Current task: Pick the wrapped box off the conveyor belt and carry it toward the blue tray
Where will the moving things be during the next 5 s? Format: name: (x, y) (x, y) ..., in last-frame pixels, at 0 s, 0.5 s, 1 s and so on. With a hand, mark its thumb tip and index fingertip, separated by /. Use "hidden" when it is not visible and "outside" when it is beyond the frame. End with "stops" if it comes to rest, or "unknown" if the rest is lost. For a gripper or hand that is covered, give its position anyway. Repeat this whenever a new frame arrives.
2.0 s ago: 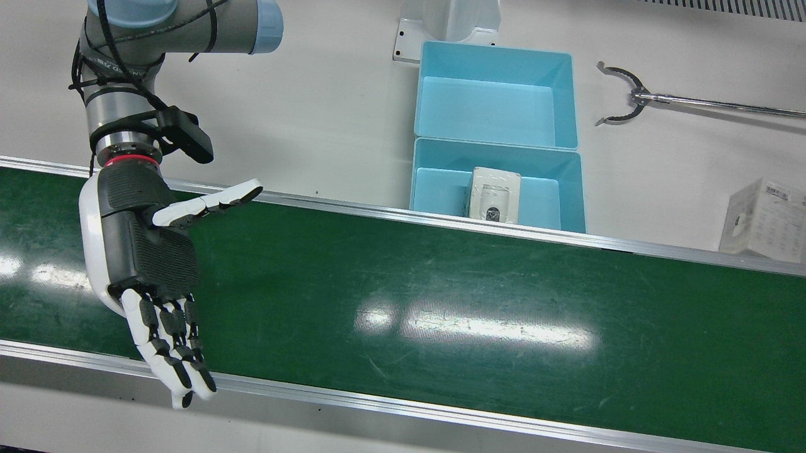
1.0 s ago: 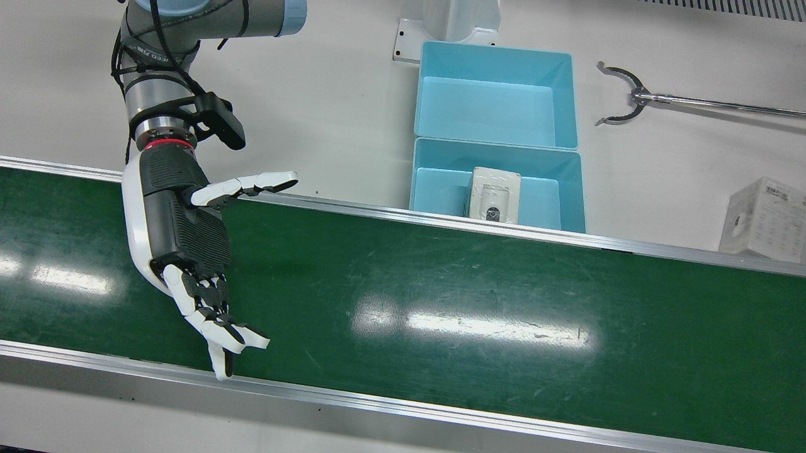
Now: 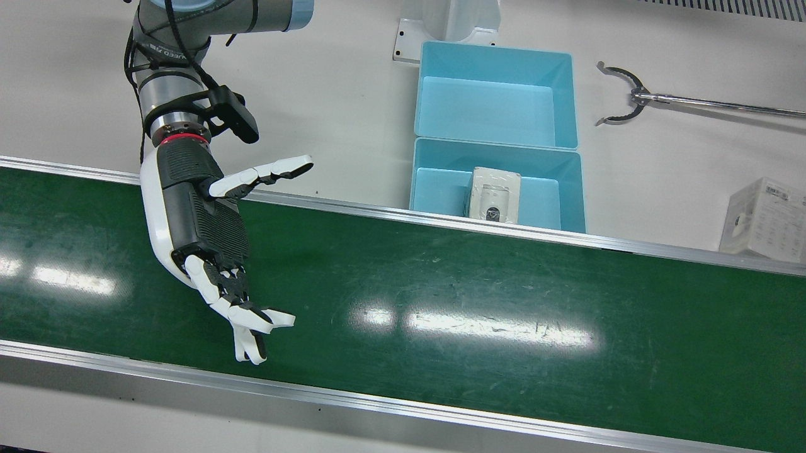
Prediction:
plastic-wrapped white box: hidden hidden (805, 346) (803, 341) (801, 336) (784, 331) (765, 326) (741, 321) (712, 316) (683, 311) (652, 307)
black and white robot hand: (312, 162)/(293, 321) (314, 159)/(297, 317) (316, 156)/(301, 312) (320, 155)/(306, 310) (325, 154)/(311, 308) (333, 154)/(319, 308) (341, 156)/(327, 308) (355, 161)/(340, 307) (374, 170)/(358, 305) (394, 179)/(376, 302) (405, 183)/(389, 307)

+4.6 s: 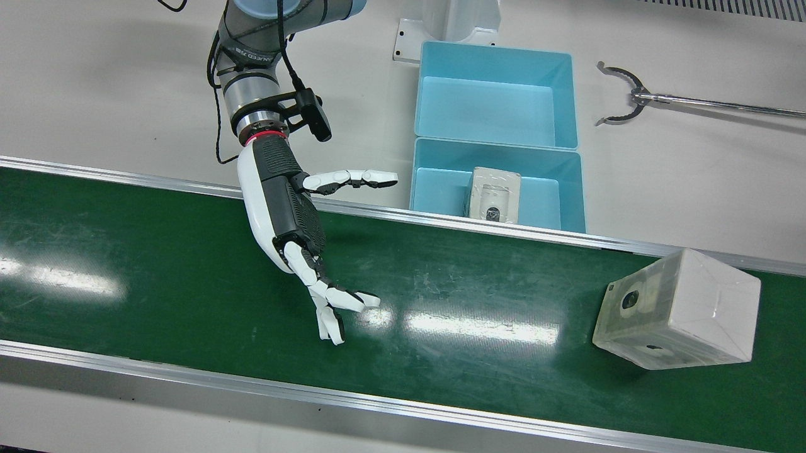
plastic-wrapped white box: (679, 311) (648, 307) (617, 303) (586, 299) (554, 294) (519, 288) (484, 282) (455, 276) (439, 269) (434, 233) (452, 184)
black and white robot hand: (397, 180)/(379, 302) (407, 183)/(391, 308) (417, 187)/(402, 314) (426, 192)/(413, 320) (432, 204)/(418, 326) (442, 206)/(424, 326) (452, 206)/(431, 327) (454, 210)/(436, 325) (436, 220)/(436, 317) (434, 208)/(436, 281) (449, 170)/(454, 235)

